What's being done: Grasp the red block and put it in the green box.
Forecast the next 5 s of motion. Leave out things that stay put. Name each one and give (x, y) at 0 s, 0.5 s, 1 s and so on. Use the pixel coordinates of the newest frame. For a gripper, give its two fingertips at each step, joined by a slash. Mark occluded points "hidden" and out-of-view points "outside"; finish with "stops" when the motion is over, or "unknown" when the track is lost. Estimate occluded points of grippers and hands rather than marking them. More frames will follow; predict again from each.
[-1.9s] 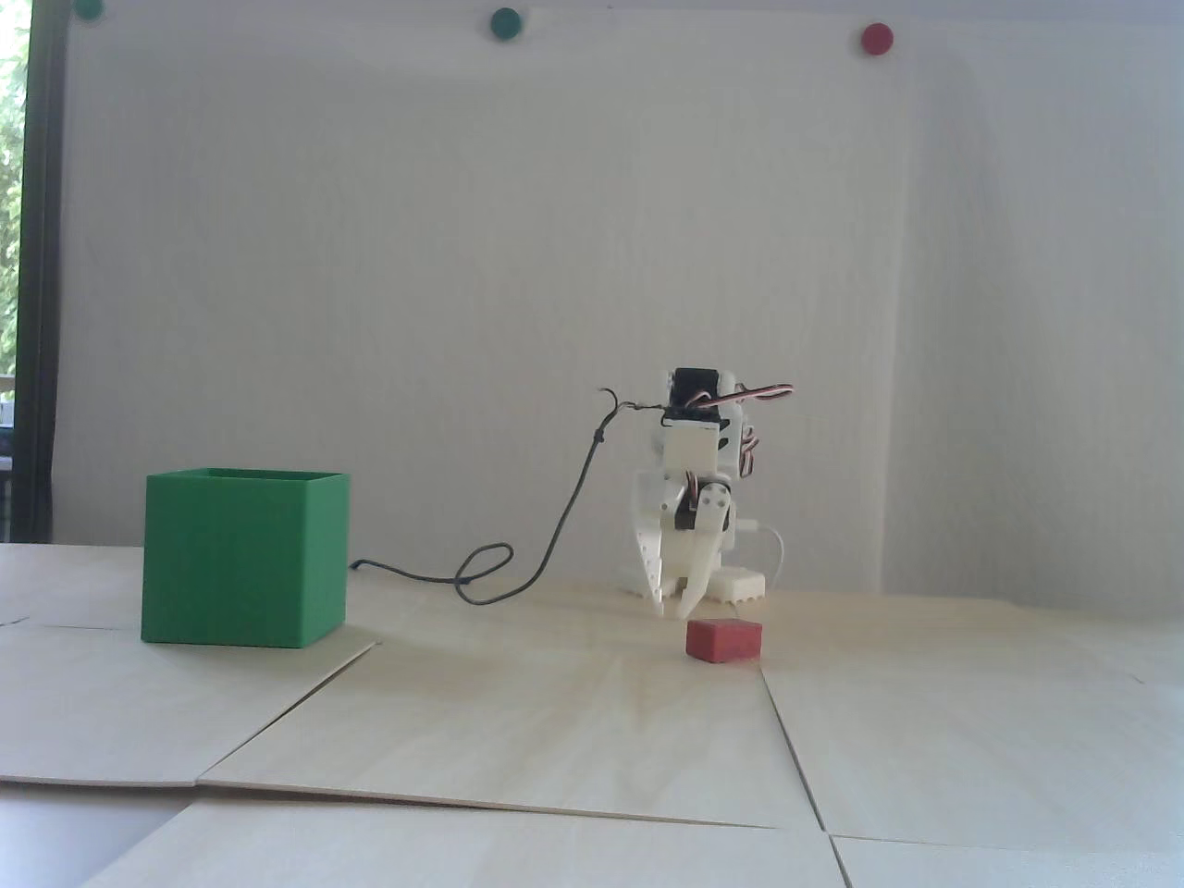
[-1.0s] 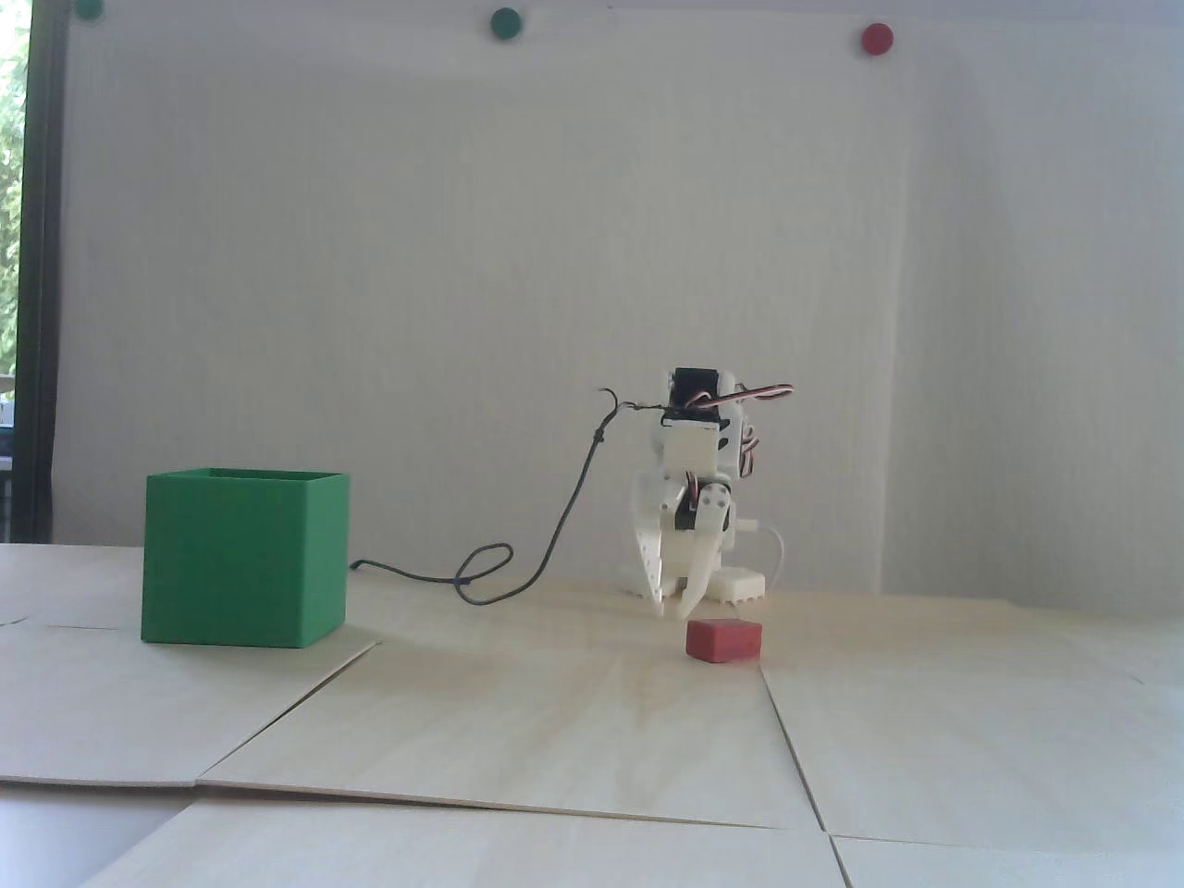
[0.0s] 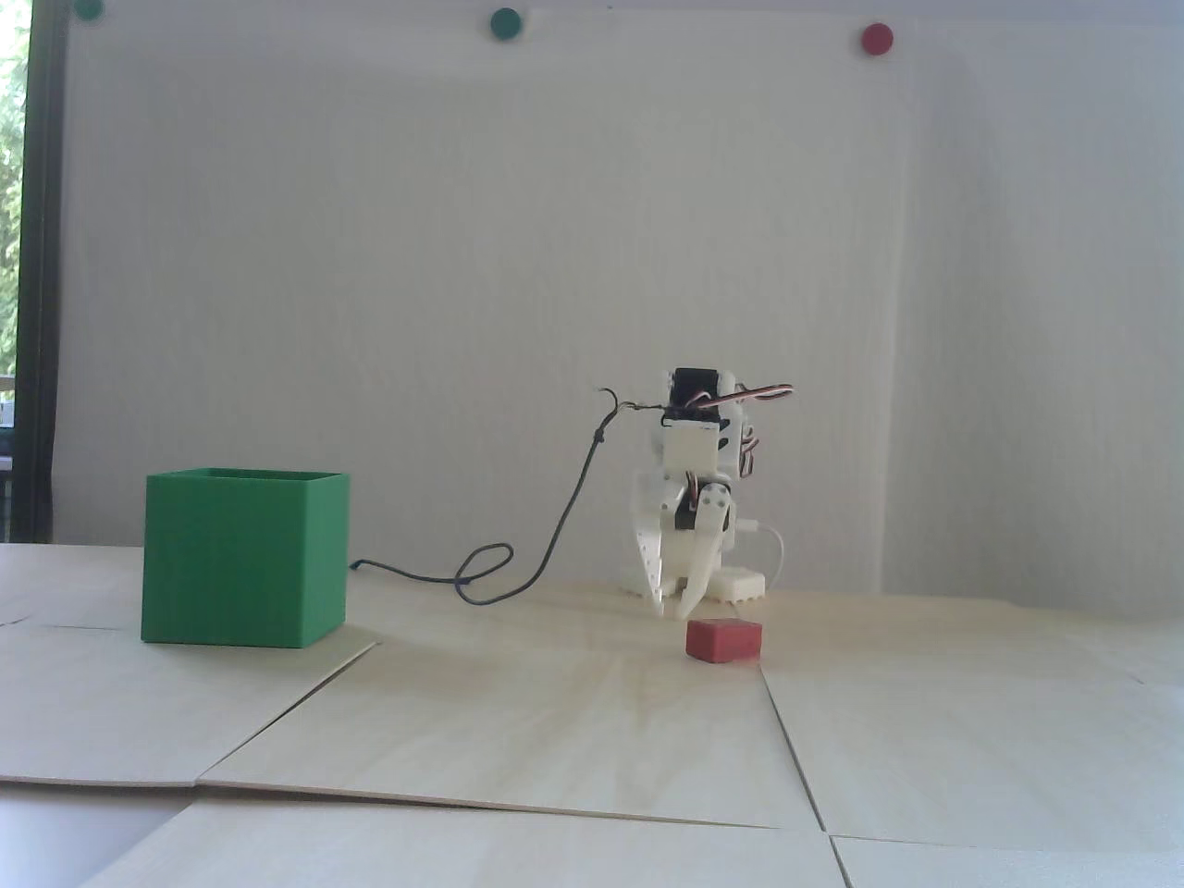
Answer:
gripper: (671, 613)/(672, 613) (671, 613)/(672, 613) (671, 613)/(672, 613) (730, 604)/(730, 604) (826, 461)/(826, 461) (853, 544)/(853, 544) (792, 571)/(792, 571) (698, 561)/(698, 561) (692, 594)/(693, 594) (707, 603)/(709, 604) (712, 609)/(765, 626)

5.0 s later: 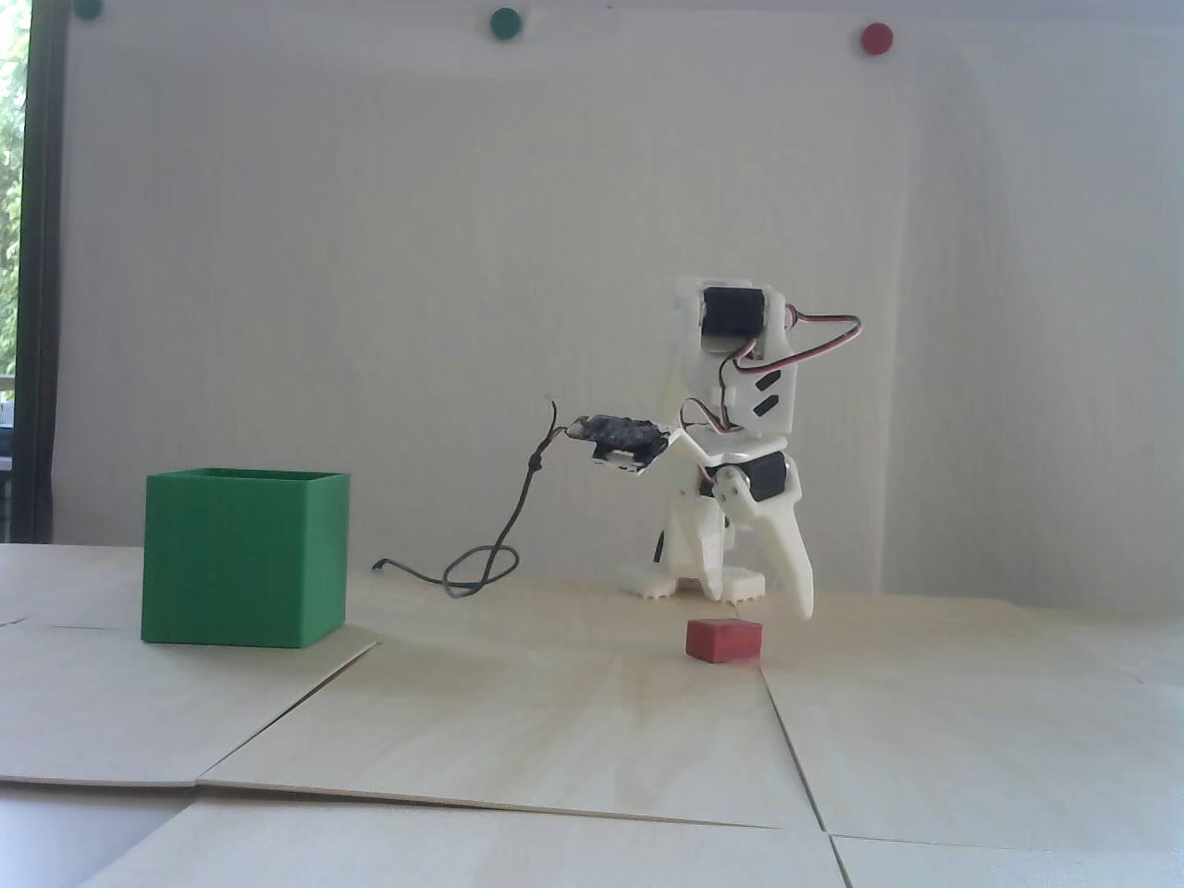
red block: (723, 640) (723, 640) (717, 637) (719, 620) (559, 498) (442, 355) (366, 340) (315, 347) (306, 364) (321, 370) (283, 359)
gripper: (712, 609)/(765, 626) (708, 639)/(761, 662) (709, 638)/(723, 644) (706, 627)/(719, 632) (562, 517)/(571, 515) (451, 385)/(455, 378) (375, 365)/(373, 356) (332, 382)/(329, 374) (284, 368)/(280, 359) (351, 407)/(348, 401) (260, 388)/(256, 379)

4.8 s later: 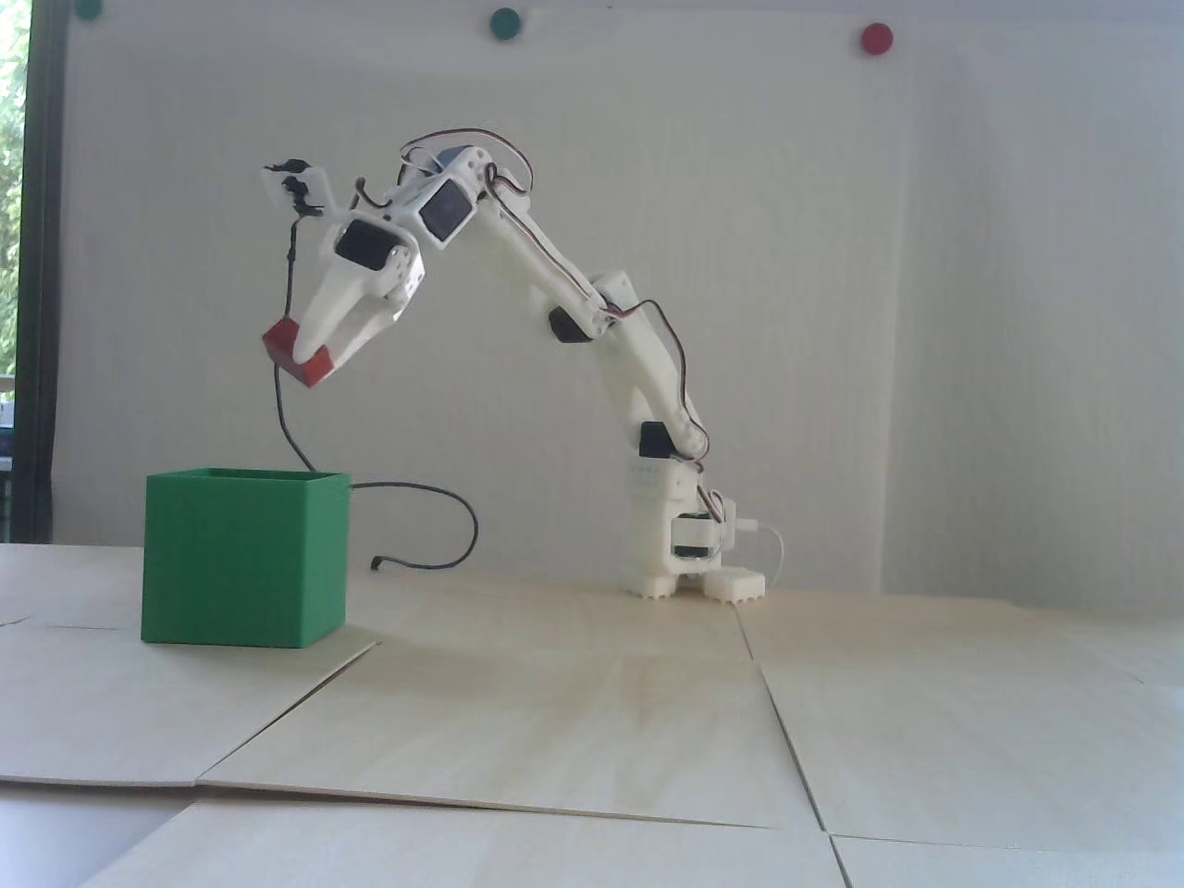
red block: (298, 351) (260, 371) (237, 383) hidden hidden hidden hidden hidden hidden hidden hidden
gripper: (298, 367)/(295, 358) (237, 397)/(233, 388) (252, 411)/(248, 403) (258, 414)/(256, 406) (262, 414)/(261, 412) (393, 470)/(393, 470) (468, 421)/(468, 421) (577, 455)/(577, 455) (596, 404)/(596, 404) (691, 370)/(691, 370) (698, 448)/(698, 448)

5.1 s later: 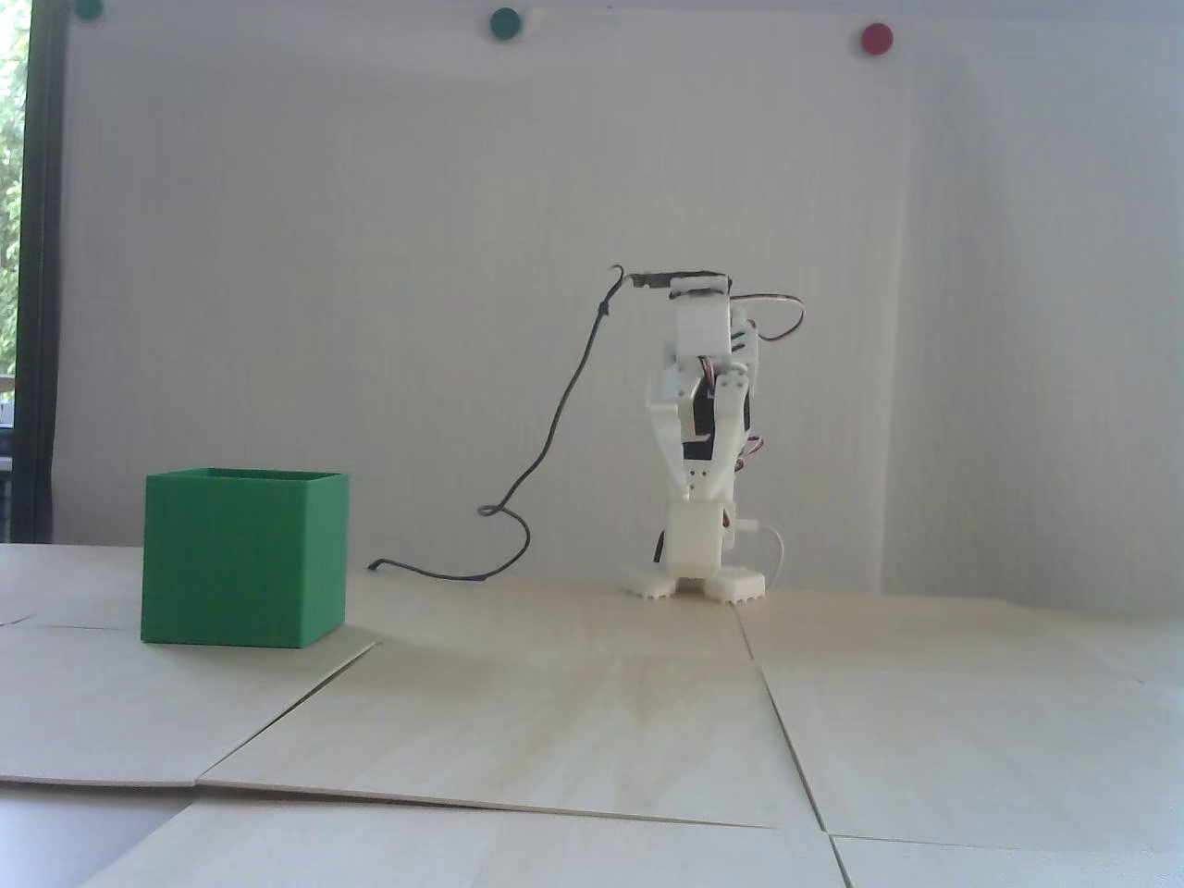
gripper: (697, 472)/(697, 472) (693, 562)/(693, 562) (687, 610)/(687, 610) stops

